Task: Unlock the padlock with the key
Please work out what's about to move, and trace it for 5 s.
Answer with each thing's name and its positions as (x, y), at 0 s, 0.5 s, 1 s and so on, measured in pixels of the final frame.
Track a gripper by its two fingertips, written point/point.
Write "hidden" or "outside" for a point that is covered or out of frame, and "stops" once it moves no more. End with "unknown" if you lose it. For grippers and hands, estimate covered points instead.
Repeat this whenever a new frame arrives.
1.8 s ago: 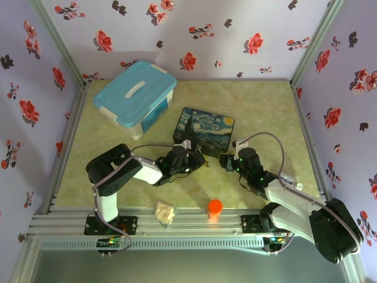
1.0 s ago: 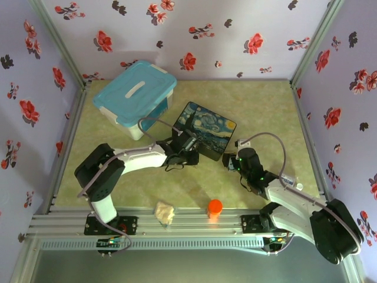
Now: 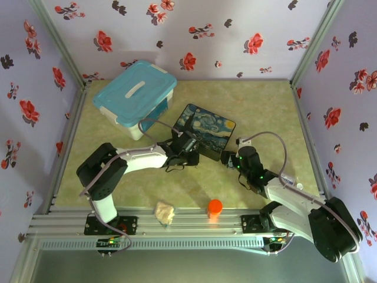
robot's left gripper: (195, 160)/(197, 160) (194, 160)/(197, 160) (191, 163)/(196, 163) (187, 167)/(191, 168) (189, 165)/(193, 166) (188, 164)/(191, 165) (193, 165)/(197, 167) (187, 162)/(199, 167) (171, 148)/(187, 148) (173, 153)/(188, 152) (173, 155)/(188, 153)
robot's right gripper: (224, 151)/(233, 152) (223, 150)/(232, 151) (223, 151)/(232, 151) (224, 151)/(232, 151) (224, 152)/(232, 153) (225, 153)/(232, 153) (225, 153)/(232, 154) (223, 149)/(234, 149) (205, 163)/(214, 161) (195, 159)/(204, 159) (194, 161)/(201, 161)

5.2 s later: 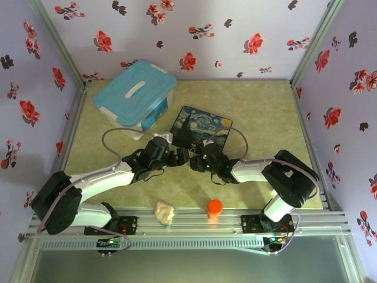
Starry Night tin box: (201, 133) (201, 133) (205, 132) (209, 132) (211, 132) (211, 131) (210, 129) stops
brass padlock: (193, 159) (193, 159) (199, 159) (204, 159) (206, 157) (208, 155) (209, 152) (214, 149) (220, 147) (224, 152) (227, 158)
small key: (192, 168) (191, 167) (197, 169) (201, 169) (200, 166) (202, 163) (203, 158) (206, 155) (212, 152) (218, 157) (222, 165)
robot's left gripper: (172, 155)/(187, 153) (172, 155)/(188, 153) (172, 151)/(188, 149) (177, 128)/(195, 129) (179, 131)/(193, 132) (180, 130)/(193, 132) (180, 130)/(193, 132) (181, 129)/(193, 132) (180, 129)/(193, 132) (175, 129)/(192, 134) (185, 143)/(202, 149)
robot's right gripper: (192, 161)/(200, 161) (193, 160)/(195, 160) (202, 160)/(202, 160) (208, 163)/(208, 163) (208, 160)/(208, 160) (210, 158)/(210, 158) (211, 154)/(211, 154) (216, 150)/(216, 150) (222, 145)/(222, 145) (219, 155)/(219, 155) (228, 164)/(228, 164)

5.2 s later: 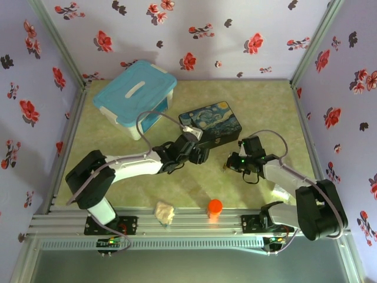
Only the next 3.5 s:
brass padlock: (228, 161) (221, 158) (219, 163) (227, 163) (232, 164) stops
small key: (224, 169) (217, 166) (216, 171) (227, 172) (232, 172) stops
robot's left gripper: (191, 146)/(206, 151) (185, 147)/(200, 150) (178, 144)/(192, 146) (177, 144)/(192, 146) (173, 134)/(188, 135) (131, 129)/(154, 132) (101, 143)/(124, 142) (103, 137)/(124, 135)
robot's right gripper: (229, 164)/(229, 164) (223, 159)/(223, 159) (221, 165)/(221, 165) (230, 164)/(232, 164) (235, 163)/(241, 165) (245, 137)/(266, 142) (261, 141)/(281, 148) (258, 130)/(278, 135)

